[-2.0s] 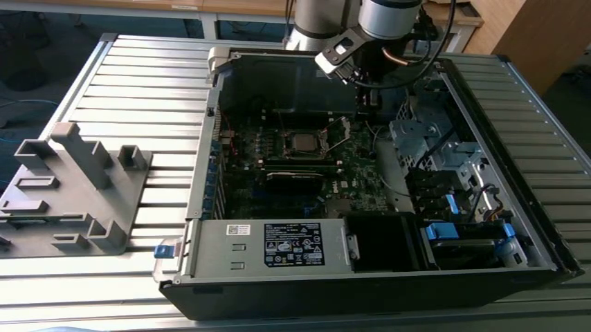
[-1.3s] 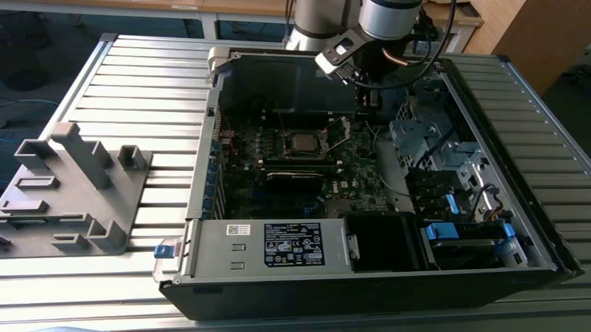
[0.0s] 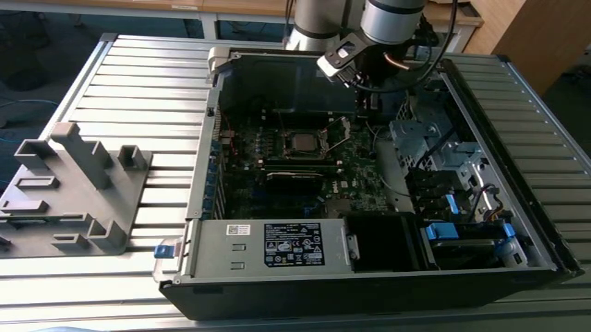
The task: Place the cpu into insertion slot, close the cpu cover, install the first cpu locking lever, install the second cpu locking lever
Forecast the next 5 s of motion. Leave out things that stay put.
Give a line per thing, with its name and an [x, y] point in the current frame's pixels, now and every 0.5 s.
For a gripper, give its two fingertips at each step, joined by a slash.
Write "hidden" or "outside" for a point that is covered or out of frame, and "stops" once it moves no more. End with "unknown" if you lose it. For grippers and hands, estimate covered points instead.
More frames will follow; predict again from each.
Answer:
gripper: [359, 123]/[359, 122] [359, 125]/[359, 125] [358, 128]/[358, 128] [358, 129]/[358, 128] [358, 129]/[358, 128] [358, 129]/[358, 129] [359, 129]/[359, 129] [357, 129]/[357, 129] [356, 129]/[356, 129] [348, 129]/[348, 129] [338, 129]/[338, 129]

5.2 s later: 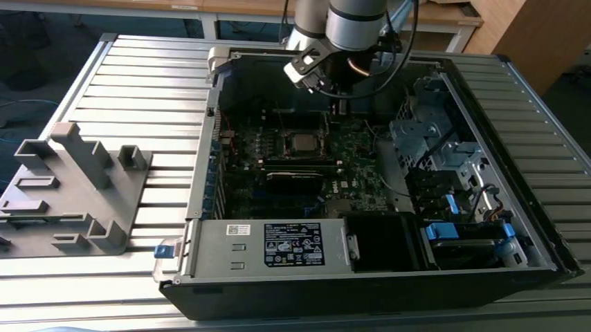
metal cpu cover: [323, 131] [309, 140] [304, 143] stops
gripper: [334, 129]/[334, 129] [319, 130]/[319, 129] [311, 130]/[311, 130] [304, 130]/[304, 130] [296, 130]/[296, 130] [288, 130]/[288, 130] [281, 131]/[281, 130] [273, 131]/[273, 131] [265, 131]/[265, 131] [257, 131]/[257, 131] [249, 131]/[250, 131]

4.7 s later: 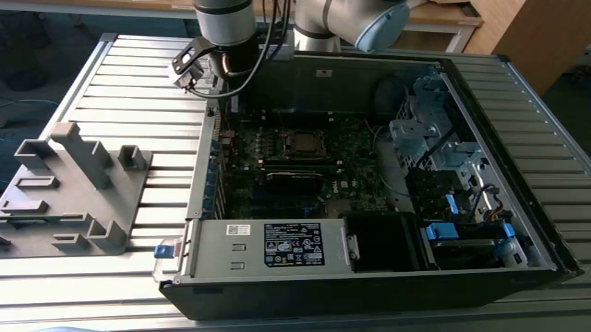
open computer case: [355, 187] [349, 187] [341, 187] [331, 187] stops
metal cpu cover: [304, 143] [300, 143] [294, 143] [288, 143] stops
gripper: [254, 131]/[254, 131] [246, 131]/[246, 131] [238, 132]/[238, 131] [230, 132]/[230, 131] [237, 132]/[237, 131] [239, 132]/[239, 131] [240, 132]/[240, 131] [241, 132]/[241, 131] [241, 131]/[241, 131] stops

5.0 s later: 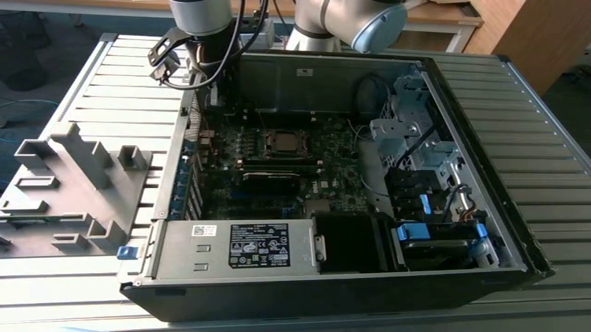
gripper: [240, 127]/[240, 126] [239, 127]/[239, 126] [239, 127]/[239, 127] [241, 128]/[241, 128] [245, 129]/[245, 128] [252, 129]/[252, 128] [259, 129]/[260, 128] [267, 129]/[267, 129] [274, 129]/[274, 129] stops

